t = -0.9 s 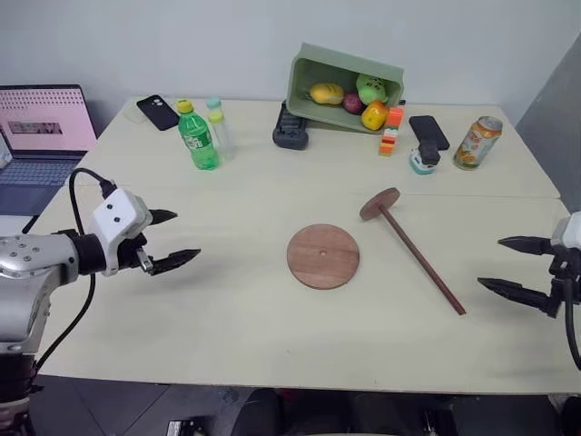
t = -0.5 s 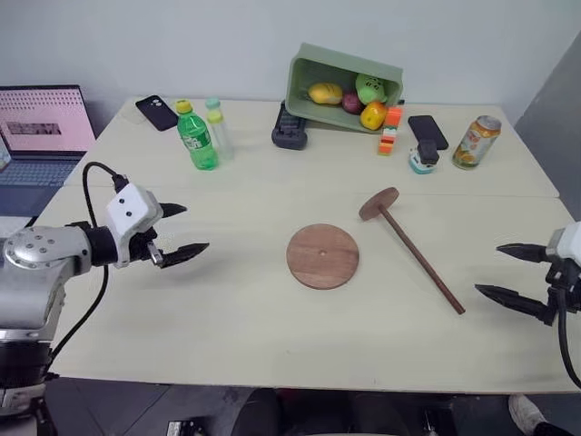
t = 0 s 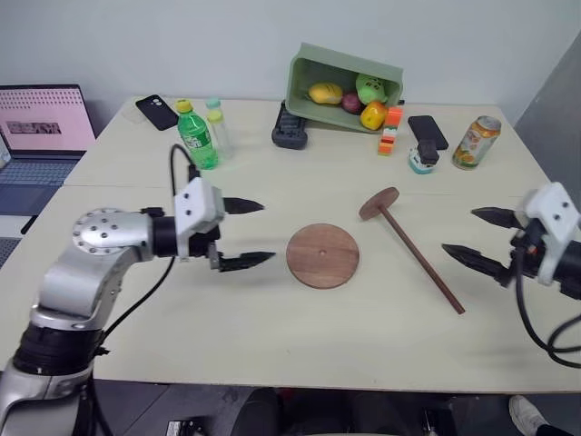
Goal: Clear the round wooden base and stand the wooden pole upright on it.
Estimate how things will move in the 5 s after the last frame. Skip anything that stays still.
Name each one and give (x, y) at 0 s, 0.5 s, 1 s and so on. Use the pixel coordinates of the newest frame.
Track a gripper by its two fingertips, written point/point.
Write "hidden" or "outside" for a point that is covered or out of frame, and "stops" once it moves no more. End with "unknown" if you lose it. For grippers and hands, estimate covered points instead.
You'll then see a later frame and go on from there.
wooden pole with round top: (406, 240) (406, 240) (406, 240) (409, 239) (393, 177) (350, 100) (330, 147) (321, 165) (318, 172) (312, 176) (321, 178)
left gripper: (265, 207)/(276, 253) (292, 222)/(301, 268) (319, 236)/(327, 282) (327, 233)/(336, 281) (300, 221)/(315, 265) (260, 230)/(271, 273) (268, 232)/(276, 277) (266, 236)/(273, 282) stops
right gripper: (470, 212)/(441, 244) (428, 216)/(410, 242) (385, 221)/(379, 239) (389, 228)/(386, 237) (376, 171)/(372, 177) (325, 116)/(319, 126) (309, 157)/(302, 163) (301, 176)/(296, 178) (299, 182)/(294, 186) (295, 185)/(291, 189) (304, 186)/(300, 190)

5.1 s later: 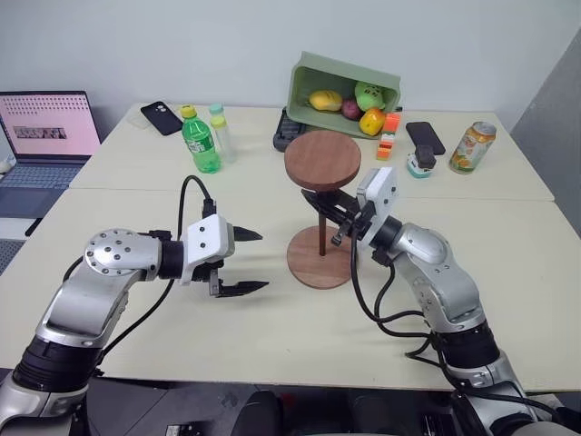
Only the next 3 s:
wooden pole with round top: (322, 179) (326, 180) (333, 183) (330, 183) (328, 179) stops
left gripper: (263, 237)/(270, 282) (263, 237)/(271, 282) (264, 235)/(271, 280) (266, 233)/(275, 278) (268, 232)/(276, 277) (268, 228)/(277, 273) (256, 216)/(269, 259)
right gripper: (306, 186)/(301, 191) (309, 188)/(303, 192) (313, 192)/(309, 196) (312, 200)/(306, 208) (314, 210)/(304, 224) (332, 228)/(316, 251) (389, 237)/(376, 261)

